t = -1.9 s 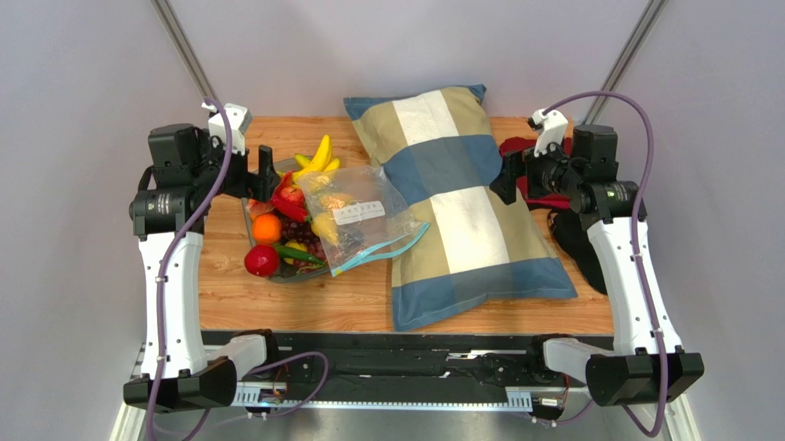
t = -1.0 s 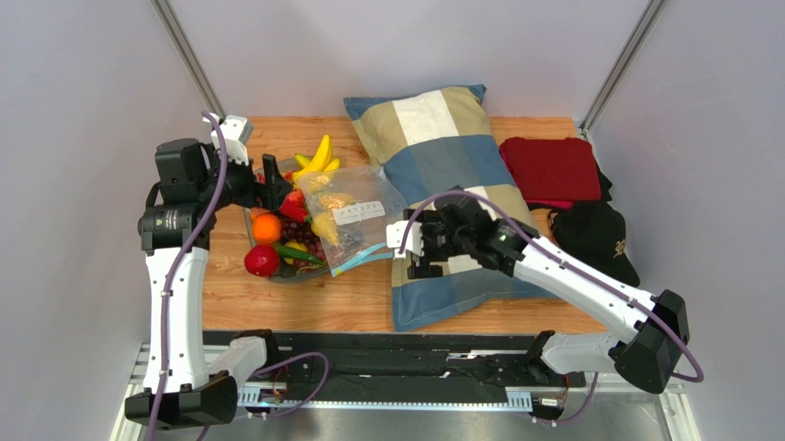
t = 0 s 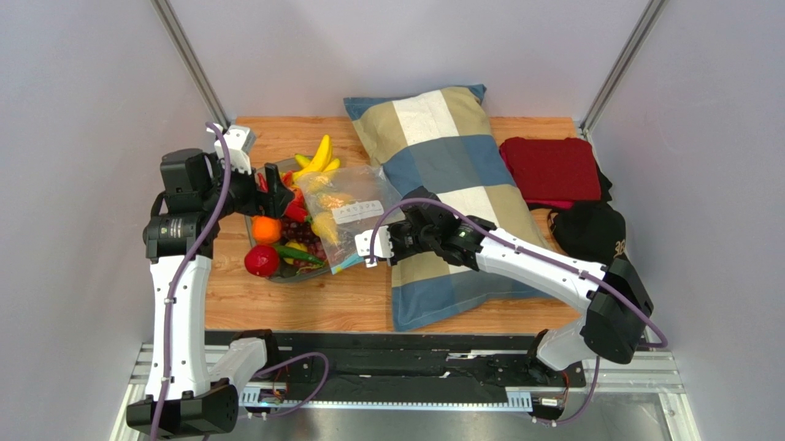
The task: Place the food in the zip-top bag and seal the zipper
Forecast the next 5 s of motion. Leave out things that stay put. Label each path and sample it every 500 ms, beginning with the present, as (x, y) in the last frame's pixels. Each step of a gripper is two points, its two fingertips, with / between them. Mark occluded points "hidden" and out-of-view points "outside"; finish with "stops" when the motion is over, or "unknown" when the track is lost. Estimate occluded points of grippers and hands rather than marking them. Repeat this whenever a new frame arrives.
clear zip-top bag with blue zipper: (358, 217) (373, 190) (433, 168) (414, 163) (401, 165) (387, 169) (378, 172) (376, 197) (375, 206) (373, 209) (382, 207)
red apple: (261, 260) (261, 260) (261, 260) (261, 260) (261, 260) (260, 259) (260, 251) (291, 209) (350, 192) (377, 226) (385, 229)
robot's left gripper: (260, 185)/(293, 193) (253, 166)/(288, 176) (266, 155)/(299, 162) (243, 191)/(270, 181) (245, 243)/(276, 252) (245, 253)/(275, 261) (250, 253)/(274, 259) (266, 208)/(289, 220) (353, 172)/(369, 191) (339, 191)/(365, 207) (293, 194)/(320, 216)
robot's right gripper: (380, 243)/(379, 239) (391, 191)/(391, 191) (471, 156)/(471, 156) (427, 148)/(427, 148) (401, 150)/(401, 150) (386, 151)/(386, 151) (378, 154)/(378, 154) (385, 173)/(385, 173) (371, 186)/(371, 186) (383, 179)/(383, 179) (399, 181)/(399, 181)

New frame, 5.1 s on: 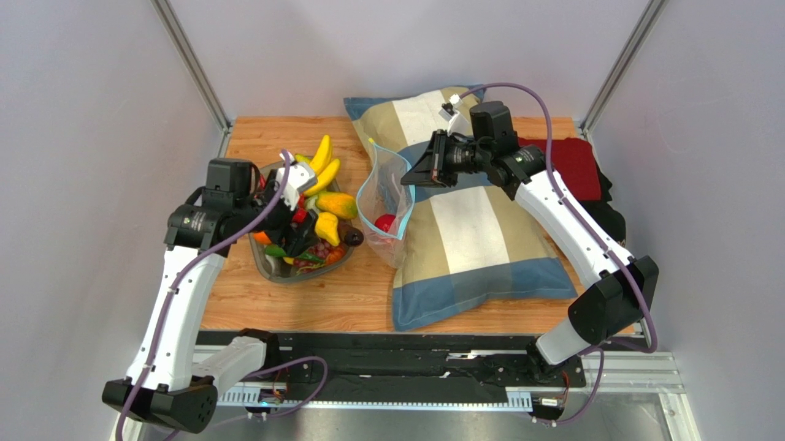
orange-green mango: (339, 205) (339, 205) (339, 205) (339, 205) (339, 205) (350, 193) (375, 181) (399, 207) (385, 256) stops
robot's left gripper: (298, 213)/(320, 239) (343, 217)/(345, 251) (344, 164)/(344, 198) (351, 188)/(348, 217) (350, 194)/(346, 218) (347, 182)/(345, 203) (388, 169)/(390, 197) (396, 185)/(403, 211) (321, 169)/(341, 196) (318, 193)/(318, 225) (337, 204)/(324, 233)

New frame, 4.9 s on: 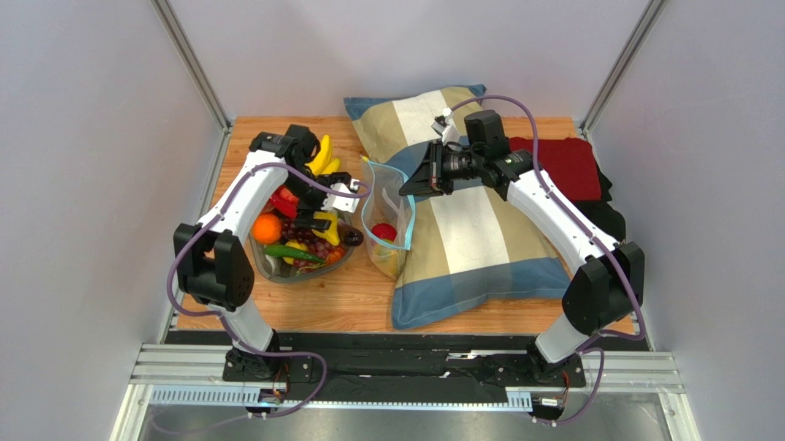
yellow pear: (325, 227) (326, 228) (334, 196) (381, 198) (390, 208) (382, 217) stops
red chili pepper: (286, 205) (286, 205) (286, 205) (286, 205) (286, 205) (286, 205) (286, 205) (286, 205) (286, 205) (285, 204) (341, 164)
robot's left gripper: (337, 202)/(324, 231) (333, 215)/(321, 238) (332, 188)/(323, 212) (390, 183)/(387, 209) (385, 193)/(386, 215) (377, 187)/(381, 223) (267, 184)/(294, 186) (256, 213)/(276, 199) (267, 207)/(281, 195) (274, 196)/(274, 196) (337, 140)/(337, 140)

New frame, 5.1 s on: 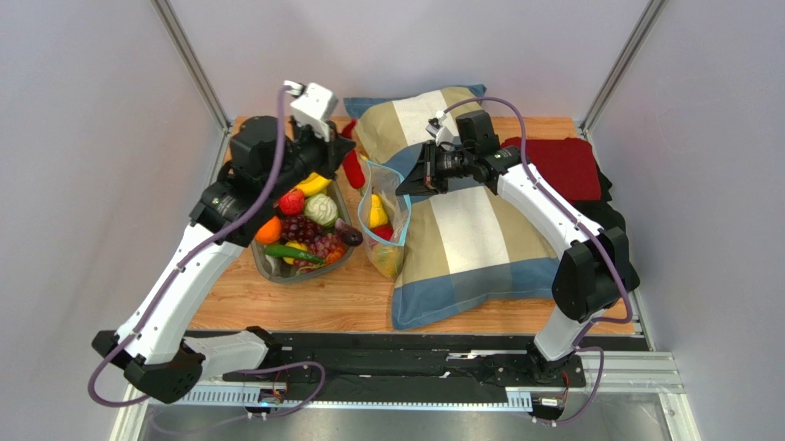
red chili pepper: (351, 158) (385, 205) (375, 225) stops
watermelon slice: hidden (270, 194) hidden (270, 194) (270, 194) (270, 194) (266, 177) (347, 166) (369, 207) (365, 206) (379, 208)
robot's left gripper: (352, 139)/(352, 139) (394, 185)/(394, 185) (369, 194)/(394, 212) (258, 188)/(293, 189) (242, 206)/(271, 205) (249, 203)/(266, 207) (251, 194)/(251, 194) (323, 174)/(323, 174) (353, 222)/(353, 222) (349, 215)/(349, 215) (355, 211)/(379, 203)

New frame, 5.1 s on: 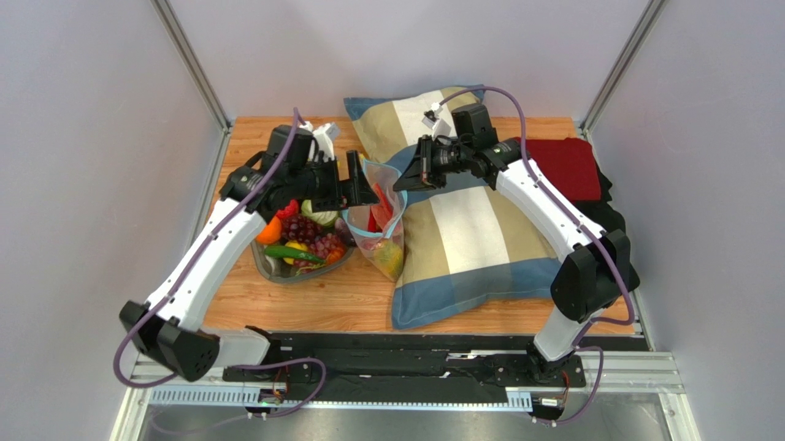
clear zip-top bag with blue zipper: (378, 218) (393, 216) (395, 216) (395, 216) (395, 216) (388, 222) stops
dark purple eggplant: (348, 233) (348, 233) (348, 233) (348, 228) (345, 203) (383, 203) (385, 215) (379, 225) (375, 233) stops
robot's left gripper: (349, 204)/(378, 199) (323, 196)/(343, 223) (347, 218)/(351, 252) (354, 228)/(353, 244) (346, 199)/(349, 218) (392, 195)/(390, 217) (393, 193)/(388, 211) (391, 187)/(380, 221) (321, 198)/(329, 228) (311, 238)/(311, 258) (304, 253)/(303, 263)
robot's right gripper: (394, 188)/(394, 188) (407, 188)/(407, 188) (409, 189)/(409, 189) (409, 189)/(409, 189) (407, 190)/(407, 190) (399, 196)/(399, 196) (398, 200)/(398, 200) stops

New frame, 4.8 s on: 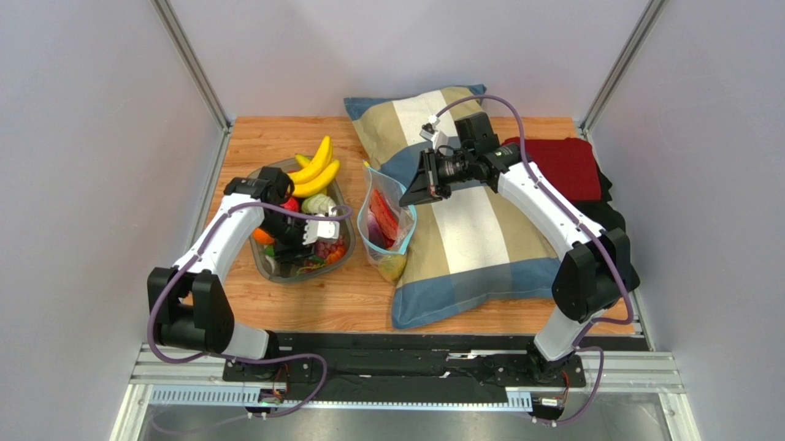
green cucumber: (294, 254) (309, 217) (373, 184) (395, 211) (386, 230) (381, 227) stops
dark red grape bunch: (299, 232) (299, 232) (299, 232) (299, 232) (299, 232) (299, 232) (299, 232) (299, 231) (302, 226) (328, 186) (367, 174)
robot's left gripper: (306, 249)/(303, 266) (309, 224)/(309, 224) (381, 190)/(381, 190) (404, 216)/(404, 216) (391, 206)/(377, 228) (329, 199)/(328, 228) (309, 209)/(307, 236) (302, 219)/(298, 241) (300, 226)/(300, 226) (306, 167)/(306, 167) (357, 162)/(357, 162)

